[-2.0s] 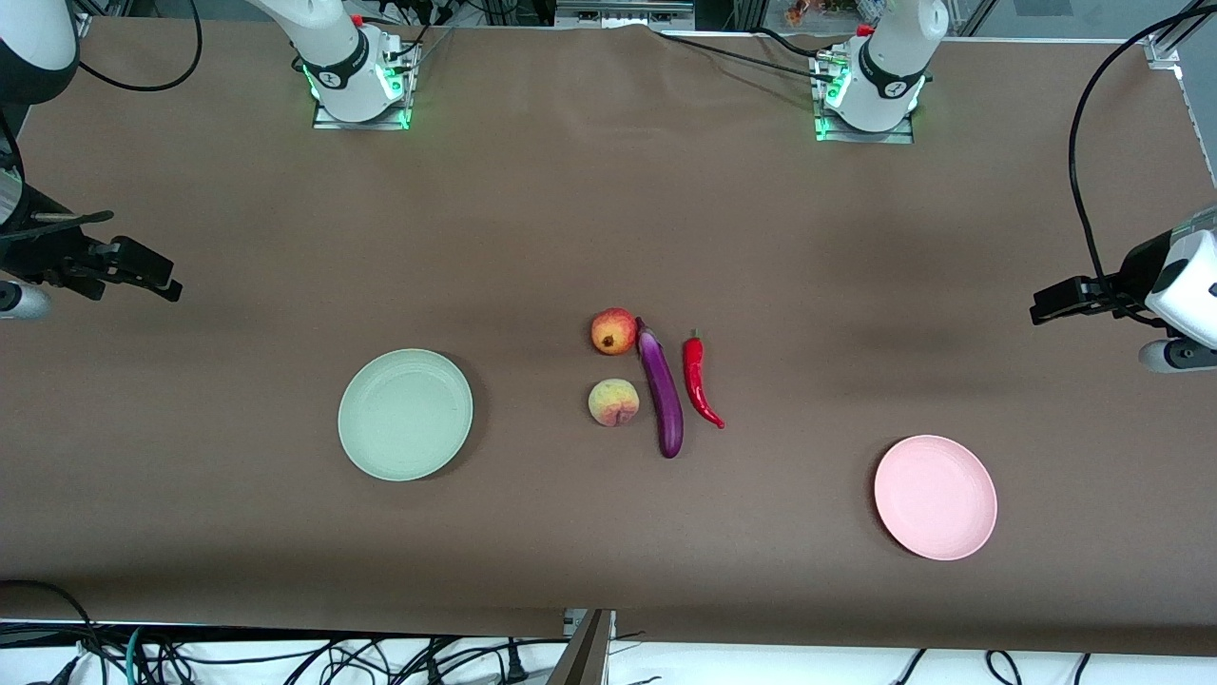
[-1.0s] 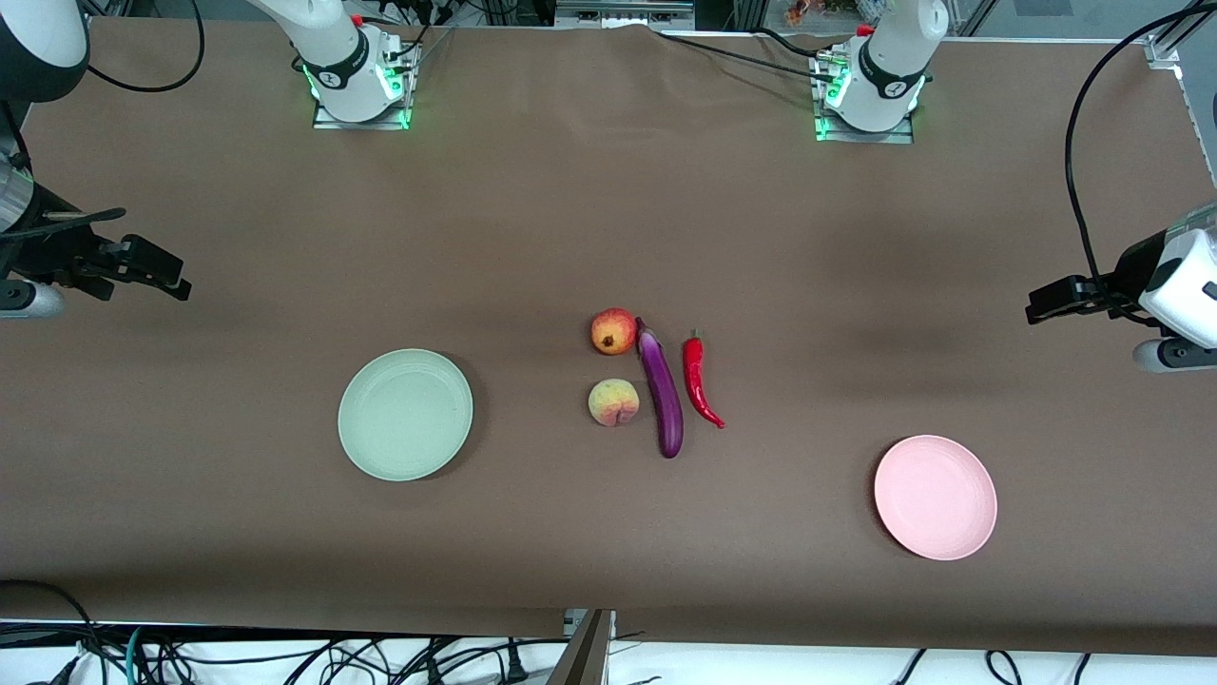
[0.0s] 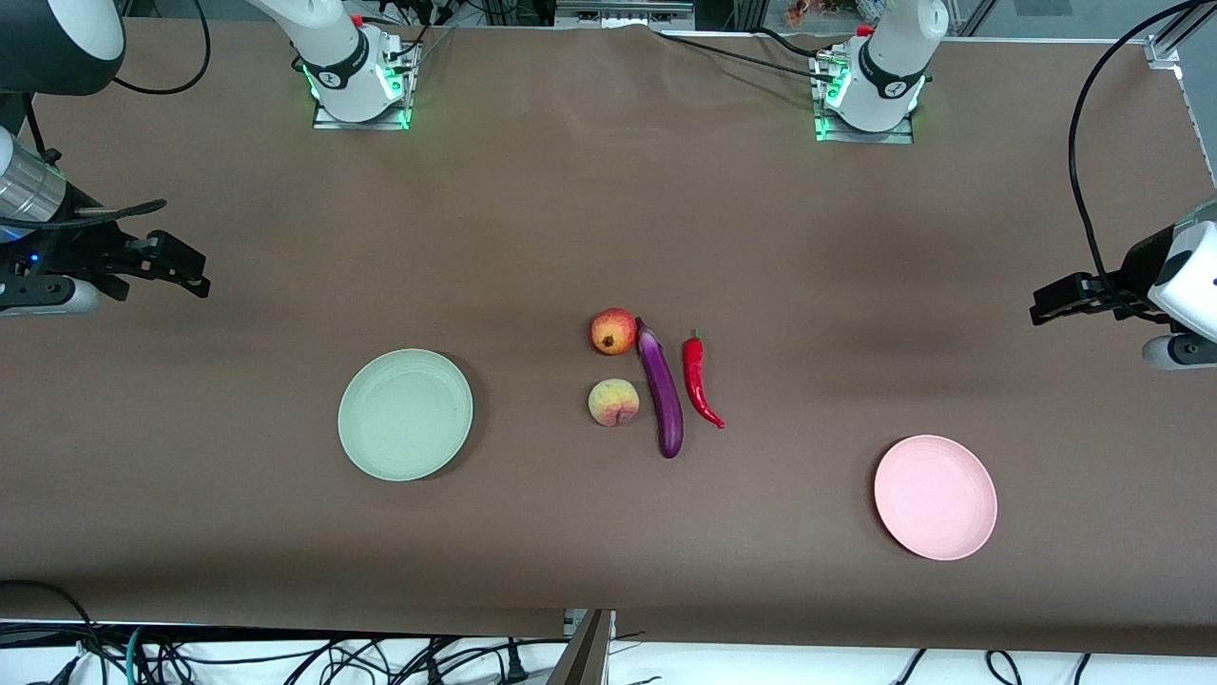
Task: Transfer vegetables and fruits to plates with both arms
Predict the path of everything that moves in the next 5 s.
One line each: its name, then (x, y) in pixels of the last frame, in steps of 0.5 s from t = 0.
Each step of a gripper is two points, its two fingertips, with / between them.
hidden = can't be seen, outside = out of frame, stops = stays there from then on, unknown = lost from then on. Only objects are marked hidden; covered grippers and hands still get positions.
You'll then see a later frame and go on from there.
red chili pepper: (698, 381) (698, 381) (698, 381) (698, 381) (698, 381) (698, 381) (698, 381) (698, 381) (698, 381) (737, 402) (794, 433)
robot's left gripper: (1035, 316)/(1111, 311) (1035, 316)/(1110, 311) (1018, 320)/(1093, 316) (982, 323)/(1056, 323) (879, 342)/(945, 343) (734, 383)/(792, 382) (701, 405)/(754, 404) (690, 387)/(740, 387) (671, 362)/(720, 364) (685, 361)/(711, 361) (724, 391)/(740, 391)
robot's right gripper: (129, 294)/(203, 291) (129, 294)/(203, 291) (129, 294)/(203, 291) (134, 294)/(208, 291) (139, 295)/(216, 290) (137, 295)/(214, 290) (155, 293)/(229, 289) (252, 334)/(314, 328) (325, 341)/(381, 348) (419, 326)/(470, 350) (539, 332)/(585, 356)

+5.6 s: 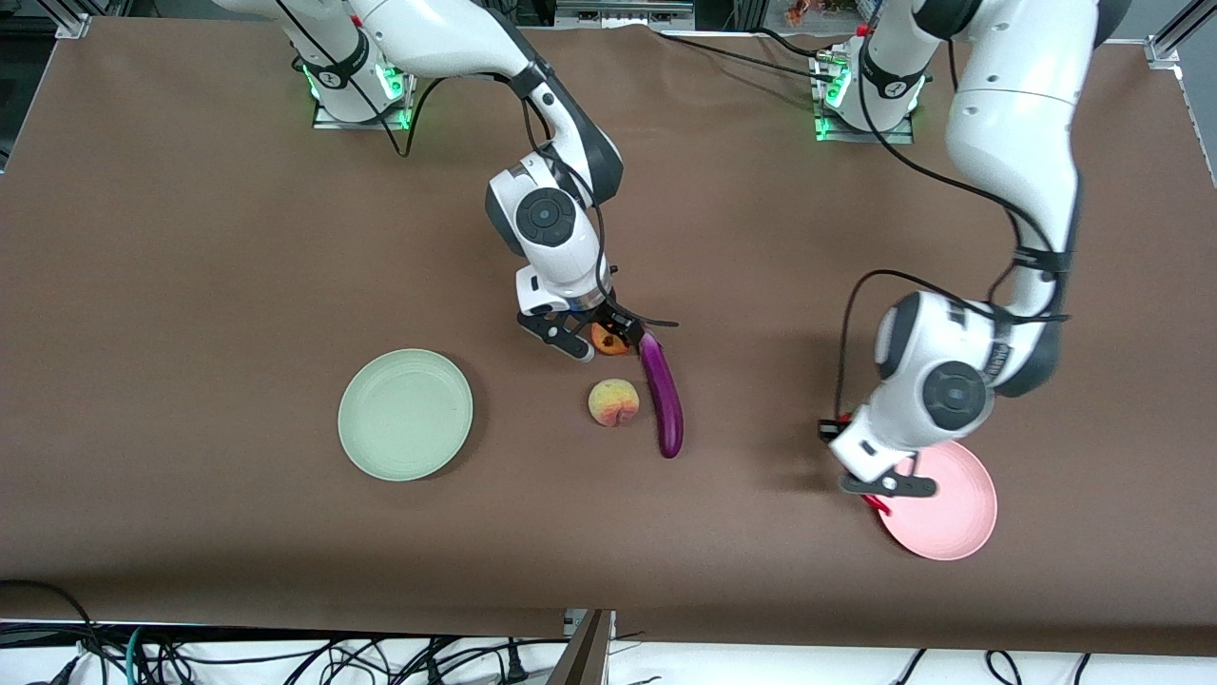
red pomegranate: (612, 333) (610, 333) (592, 334) (505, 337) (366, 357) (368, 391) (376, 416) (368, 431) stops
purple eggplant: (660, 388) (660, 388) (660, 388) (660, 388) (660, 388) (660, 388) (664, 387) (701, 405) (787, 434) (883, 451) (944, 463)
red chili pepper: (858, 468) (943, 503) (950, 514) (931, 515) (920, 512) stops
robot's left gripper: (836, 440)/(854, 442) (922, 474)/(940, 476) (929, 492)/(952, 492) (891, 501)/(945, 505) (759, 475)/(811, 476) (685, 439)/(737, 437) (647, 405)/(693, 403) (678, 417)/(699, 416) (814, 472)/(836, 470) (893, 487)/(915, 487) (935, 482)/(957, 482)
robot's right gripper: (586, 318)/(628, 342) (586, 322)/(626, 345) (584, 336)/(617, 356) (472, 328)/(513, 348) (335, 362)/(379, 377) (344, 397)/(385, 412) (364, 382)/(414, 400) (457, 348)/(503, 373) (535, 377)/(579, 399) (576, 392)/(618, 415) (587, 395)/(627, 418)

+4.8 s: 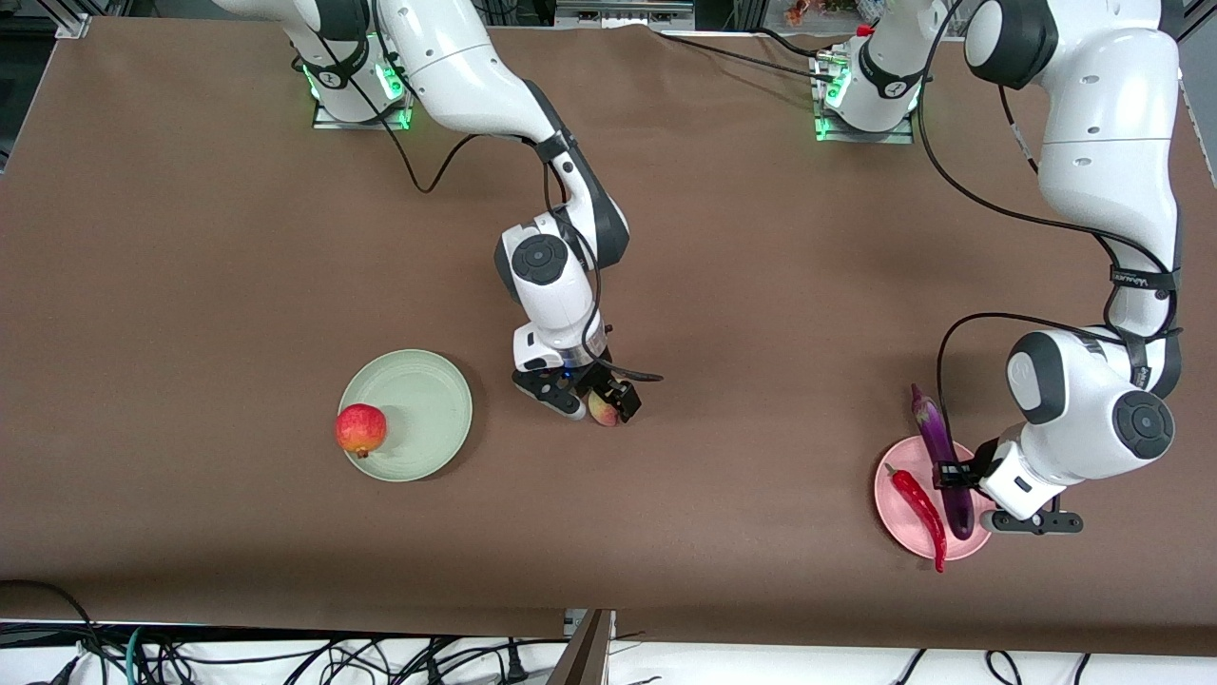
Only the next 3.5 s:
yellow-pink peach: (612, 401) (613, 403) (612, 403) (573, 400) (433, 394) (425, 393) (413, 377) (405, 371)
robot's left gripper: (935, 484)/(957, 485) (929, 489)/(961, 490) (931, 490)/(984, 492) (971, 481)/(1031, 486) (1034, 371)/(1108, 379) (1044, 266)/(1121, 265) stops
robot's right gripper: (585, 395)/(626, 417) (587, 396)/(626, 419) (593, 402)/(622, 420) (556, 395)/(588, 414) (382, 395)/(416, 409) (357, 399)/(397, 423) (329, 393)/(374, 414) (162, 278)/(226, 287)

